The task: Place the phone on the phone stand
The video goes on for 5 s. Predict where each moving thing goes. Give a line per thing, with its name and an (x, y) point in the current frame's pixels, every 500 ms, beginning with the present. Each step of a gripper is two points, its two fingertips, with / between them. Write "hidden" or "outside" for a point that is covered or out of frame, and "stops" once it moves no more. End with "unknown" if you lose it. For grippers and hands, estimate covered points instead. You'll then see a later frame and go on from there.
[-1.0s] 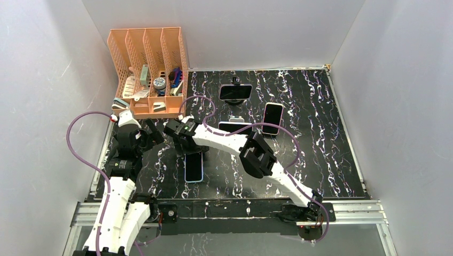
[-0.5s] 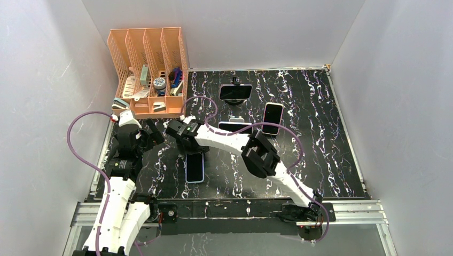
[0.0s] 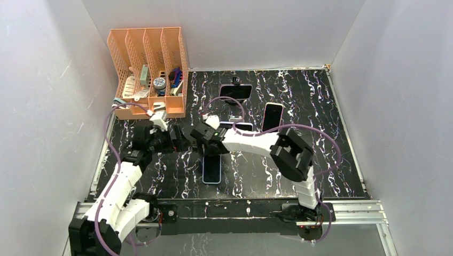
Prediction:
phone in a light blue case: (212, 168) (219, 156) (220, 157) (220, 157) (219, 154) (214, 147) (212, 147) (212, 147) (209, 143) (201, 133) (191, 129)
robot's left gripper: (174, 144)/(191, 143) (197, 160)/(212, 166) (203, 159)/(216, 166) (211, 157)/(221, 164) (218, 164)/(219, 164) (213, 155)/(214, 156) (212, 156)/(213, 158) (211, 155)/(212, 156) (210, 154)/(211, 156) (184, 136)/(201, 144) (152, 130)/(174, 130)
robot's right gripper: (205, 153)/(222, 150) (213, 138)/(230, 139) (215, 140)/(231, 141) (216, 141)/(231, 142) (218, 141)/(232, 141) (223, 139)/(228, 130) (216, 133)/(215, 124) (213, 137)/(212, 130) (210, 134)/(210, 133) (202, 124)/(202, 123) (188, 116)/(188, 115)

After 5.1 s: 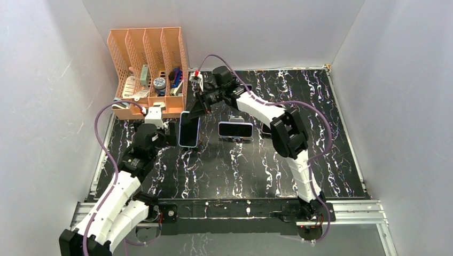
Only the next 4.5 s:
robot's left gripper: (150, 131)/(173, 131) (151, 134)/(173, 134) (151, 134)/(173, 135) (152, 135)/(174, 135) (152, 135)/(174, 136) (153, 135)/(175, 136) (155, 136)/(176, 137) (157, 135)/(178, 136) (157, 116)/(180, 118) (156, 105)/(179, 107)
robot's right gripper: (187, 117)/(187, 116) (187, 117)/(188, 116) (188, 117)/(189, 117) (188, 119)/(189, 118) (187, 119)/(190, 116) (191, 119)/(196, 113) (200, 115)/(208, 108) (207, 111)/(216, 102) (237, 99)/(253, 93) (270, 96)/(289, 97)

